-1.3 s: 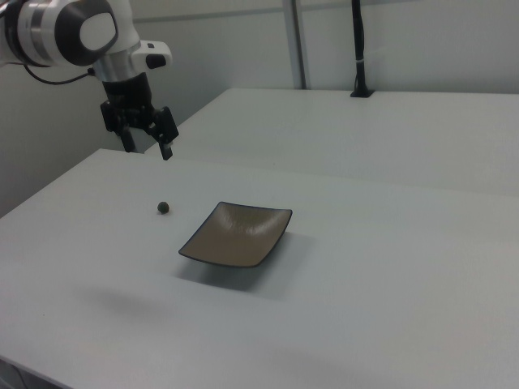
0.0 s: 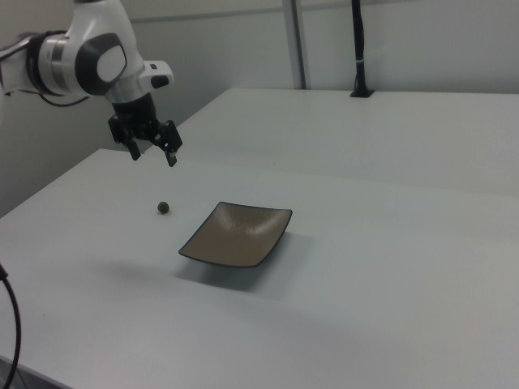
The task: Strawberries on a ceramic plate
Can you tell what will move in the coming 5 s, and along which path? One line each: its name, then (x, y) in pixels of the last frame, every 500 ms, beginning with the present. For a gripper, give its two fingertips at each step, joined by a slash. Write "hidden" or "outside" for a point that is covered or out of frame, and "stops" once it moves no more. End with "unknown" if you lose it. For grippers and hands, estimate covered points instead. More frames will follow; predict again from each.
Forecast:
small red strawberry: (163, 207) (163, 207) (163, 207) (163, 207) (163, 207) (163, 207) (164, 207) (166, 207) (162, 194) (157, 177) (154, 161)
gripper: (172, 164)/(139, 159) (177, 169)/(145, 163) (171, 182)/(141, 175) (175, 191)/(147, 183) (178, 203)/(150, 198) (178, 207)/(150, 202) (179, 210)/(151, 205) (176, 209)/(159, 207) (173, 204)/(163, 203) (165, 182)/(155, 181) (161, 163)/(151, 162)

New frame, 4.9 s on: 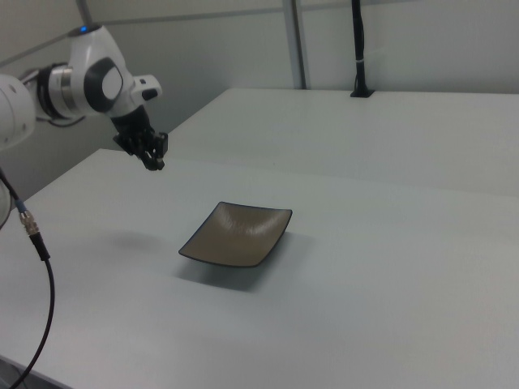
small red strawberry: (153, 164) (155, 152) (173, 154) (194, 166) (214, 190) (229, 212) (231, 228) (234, 244) (233, 249) stops
gripper: (161, 168)/(151, 167) (161, 154)/(150, 153) (179, 154)/(167, 152) (207, 171)/(195, 169) (226, 190)/(215, 188) (239, 217)/(227, 215) (245, 224)/(232, 222) (249, 226)/(222, 222) (243, 211)/(211, 206) (222, 181)/(187, 177) (194, 172)/(158, 165)

